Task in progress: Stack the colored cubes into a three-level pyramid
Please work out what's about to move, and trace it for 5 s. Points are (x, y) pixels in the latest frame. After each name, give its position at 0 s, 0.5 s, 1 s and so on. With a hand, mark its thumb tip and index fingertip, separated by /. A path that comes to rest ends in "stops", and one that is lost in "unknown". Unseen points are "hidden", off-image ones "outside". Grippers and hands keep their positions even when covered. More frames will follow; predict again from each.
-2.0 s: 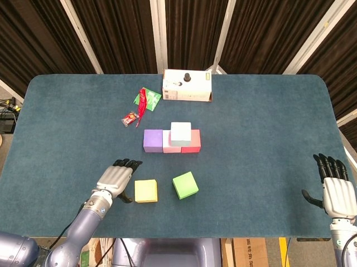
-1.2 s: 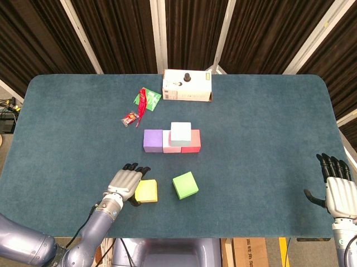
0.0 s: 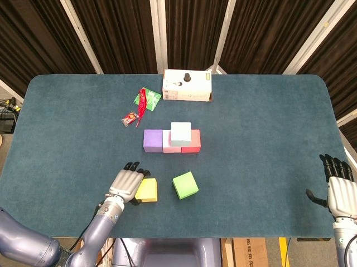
yellow cube: (146, 190) (146, 190) (144, 186) (128, 166) (131, 139) (139, 127) (147, 128) (152, 130) (154, 132) (157, 133) (159, 134)
left robot hand: (141, 201)/(150, 175) (141, 200)/(149, 176) (139, 196)/(147, 172) (122, 179)/(130, 152) (125, 149)/(131, 124) (134, 136)/(139, 112) (143, 137)/(148, 114) (148, 138)/(154, 116) (150, 140)/(157, 118) (152, 141)/(159, 120) (154, 142)/(161, 121)

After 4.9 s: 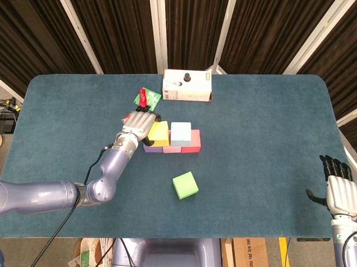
left robot hand: (154, 142)/(160, 121) (156, 142)/(163, 121) (157, 143)/(163, 121) (156, 143)/(162, 121) (156, 143)/(162, 121) (156, 143)/(162, 121) (156, 143)/(163, 121) (156, 143)/(164, 120) (155, 144)/(164, 117) (143, 143)/(154, 111) (126, 149)/(135, 120)
right robot hand: (307, 190)/(320, 156) (307, 190)/(321, 156) (308, 190)/(322, 156) (308, 190)/(323, 156) (309, 190)/(323, 156) (309, 190)/(324, 156) (309, 190)/(324, 156) (309, 189)/(324, 155) (309, 189)/(324, 156) (305, 191)/(319, 157) (300, 191)/(311, 157)

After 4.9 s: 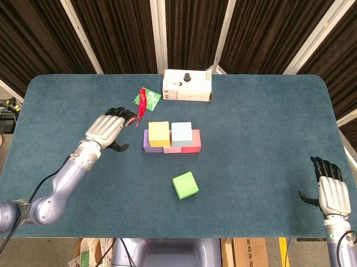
left robot hand: (128, 146)/(138, 116) (115, 160)/(124, 133) (123, 166)/(132, 141) (129, 166)/(138, 141) (132, 167)/(141, 141) (134, 168)/(142, 142) (136, 168)/(143, 142) (137, 168)/(144, 142) (126, 164)/(134, 142) (131, 160)/(140, 134) (136, 159)/(145, 133)

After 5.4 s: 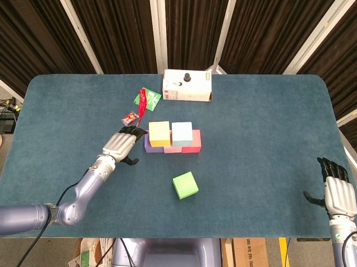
left robot hand: (138, 160)/(148, 132) (141, 161)/(150, 132) (141, 161)/(150, 132) (134, 157)/(143, 130) (101, 148)/(103, 113) (41, 169)/(27, 134) (40, 172)/(23, 140) (47, 163)/(31, 130) (51, 155)/(36, 123) (34, 175)/(16, 143) (32, 174)/(13, 142)
right robot hand: (305, 192)/(317, 158) (305, 192)/(319, 158) (306, 192)/(320, 158) (306, 191)/(320, 157) (287, 194)/(292, 157) (249, 205)/(238, 169) (228, 201)/(215, 166) (208, 202)/(193, 169) (195, 199)/(178, 171) (192, 196)/(177, 172) (190, 195)/(178, 175)

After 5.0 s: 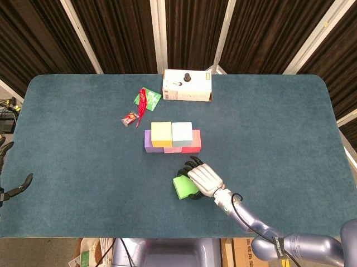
green cube: (186, 186) (191, 183) (207, 167) (200, 144) (167, 131) (163, 126) (171, 125) stops
left robot hand: (32, 174)/(13, 142) (29, 173)/(10, 142) (26, 172)/(6, 142) (22, 173)/(3, 143) (18, 172)/(1, 142) (18, 171)/(0, 142) stops
right robot hand: (190, 195)/(178, 175) (195, 193)/(184, 172) (210, 178)/(200, 154) (200, 155)/(193, 128) (167, 141)/(161, 115) (163, 135)/(159, 111) (170, 135)/(166, 110) (171, 135)/(167, 111) (172, 135)/(168, 112) (171, 135)/(168, 110) (171, 135)/(166, 108)

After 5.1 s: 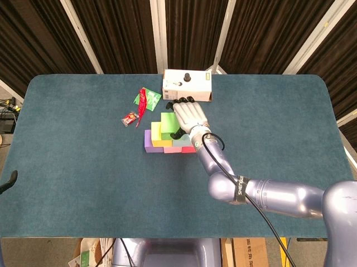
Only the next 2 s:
left robot hand: (16, 171)/(0, 141) (13, 170)/(0, 141) (30, 174)/(21, 143) (26, 174)/(16, 143) (25, 175)/(14, 143)
right robot hand: (171, 135)/(166, 108) (176, 137)/(170, 100) (253, 136)/(257, 93) (288, 168)/(298, 130) (295, 185)/(306, 150)

